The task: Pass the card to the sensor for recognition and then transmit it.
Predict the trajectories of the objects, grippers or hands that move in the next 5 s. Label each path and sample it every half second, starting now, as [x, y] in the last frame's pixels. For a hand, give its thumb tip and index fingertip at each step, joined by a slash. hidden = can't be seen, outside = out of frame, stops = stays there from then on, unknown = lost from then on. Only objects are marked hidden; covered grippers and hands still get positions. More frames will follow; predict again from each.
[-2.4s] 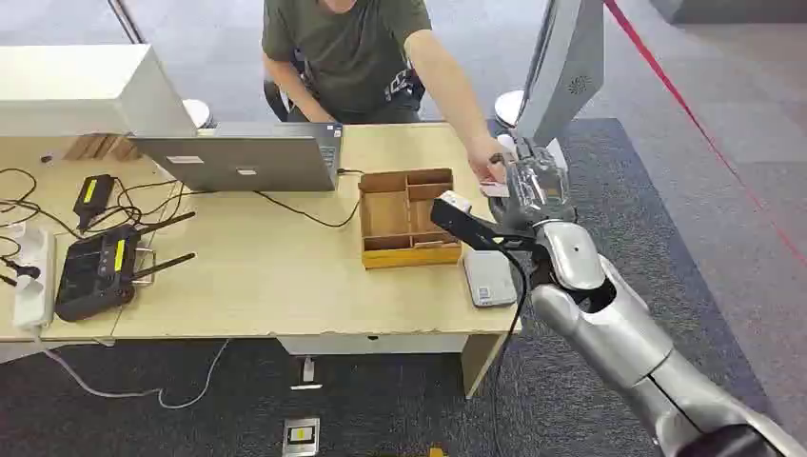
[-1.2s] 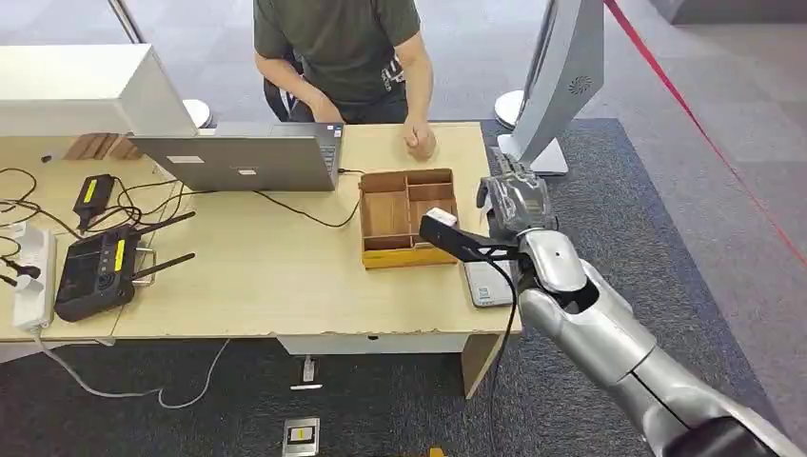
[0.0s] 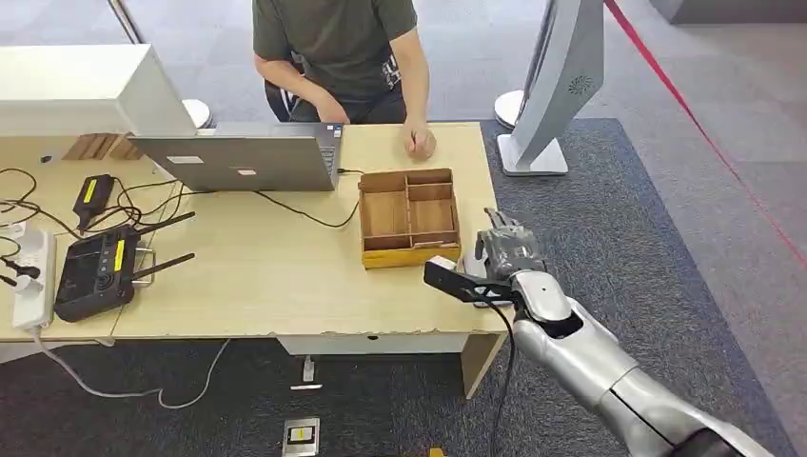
robot hand: [479, 252]/[487, 210] [469, 263]/[474, 226] [468, 265]/[474, 230] [474, 263]/[480, 228] [475, 236]/[481, 200] [484, 183]/[489, 143] [467, 154]/[473, 110] [441, 164]/[446, 122] [438, 165]/[444, 123] [435, 166]/[442, 123] [442, 171]/[447, 129]
human hand on the right: [407, 140]/[414, 153] [407, 140]/[414, 153] [407, 140]/[414, 153] [407, 140]/[414, 153] [406, 140]/[413, 153] [406, 140]/[412, 153] [403, 140]/[410, 154] [388, 112]/[402, 121] [401, 130]/[412, 138] [414, 148]/[423, 155] [413, 154]/[420, 161]

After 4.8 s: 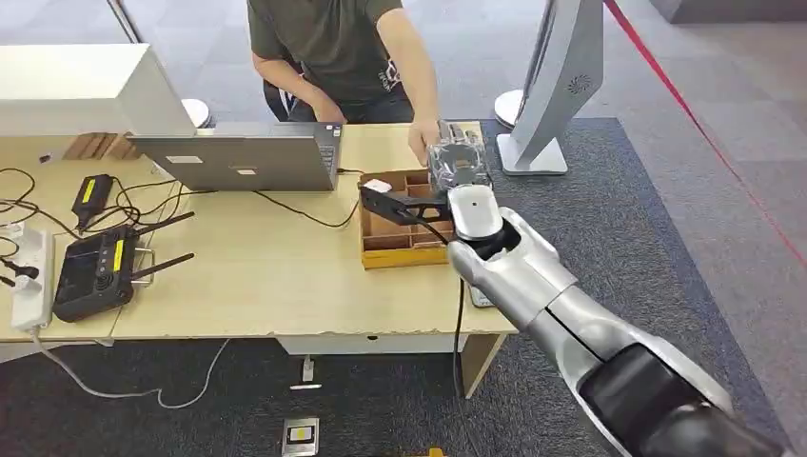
robot hand: [432, 167]/[440, 124] [457, 179]/[458, 136] [482, 191]/[476, 149] [488, 220]/[512, 162] [473, 265]/[509, 197] [454, 305]/[472, 226] [430, 289]/[445, 212] [422, 277]/[425, 204] [420, 272]/[417, 203] [421, 269]/[416, 206] [425, 264]/[419, 212]
human hand on the right: [421, 159]/[429, 165] [401, 146]/[408, 156] [381, 134]/[387, 146] [375, 140]/[385, 156] stops
human hand on the left: [344, 120]/[339, 128] [349, 119]/[344, 128] [355, 119]/[348, 128] [359, 119]/[351, 127] [356, 119]/[348, 127] [347, 120]/[341, 128] [347, 120]/[340, 128] [347, 120]/[340, 128] [335, 119]/[327, 128] [327, 119]/[318, 128] [328, 119]/[320, 128]

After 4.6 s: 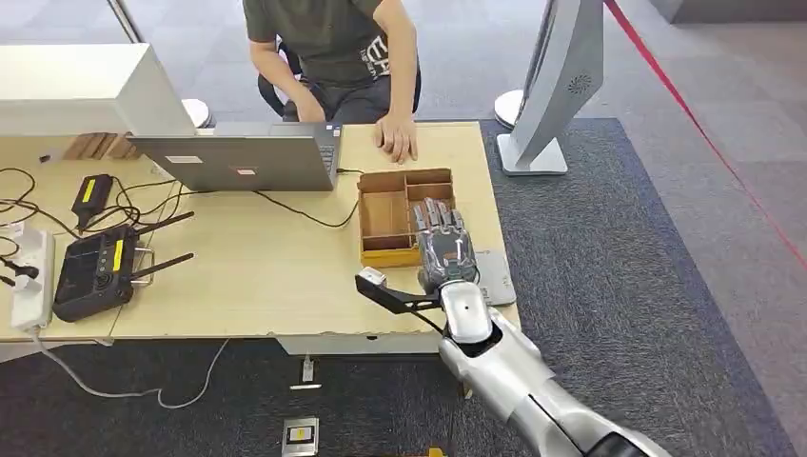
wooden organizer box: [409, 218] [409, 218] [409, 218] [409, 218] [409, 218] [409, 223] [410, 230] [411, 237] stops
brown card: hidden hidden [429, 245] [429, 245] [429, 245] [428, 247] [427, 252] [425, 256] [414, 232] [405, 187] [456, 158]
robot hand: [421, 269]/[416, 207] [426, 263]/[419, 213] [429, 259]/[422, 218] [430, 257]/[424, 220] [431, 255]/[425, 221] [429, 254]/[427, 219] [427, 254]/[428, 215] [424, 255]/[428, 210] [406, 225]/[410, 169] [396, 176]/[403, 122] [449, 153]/[457, 114]
human hand on the right: [377, 144]/[387, 155] [376, 143]/[387, 155] [375, 141]/[386, 153] [374, 136]/[384, 149] [374, 131]/[382, 144] [373, 133]/[381, 146] [374, 140]/[382, 151] [374, 146]/[383, 156] [376, 148]/[383, 158] [374, 136]/[380, 148] [411, 140]/[425, 153]

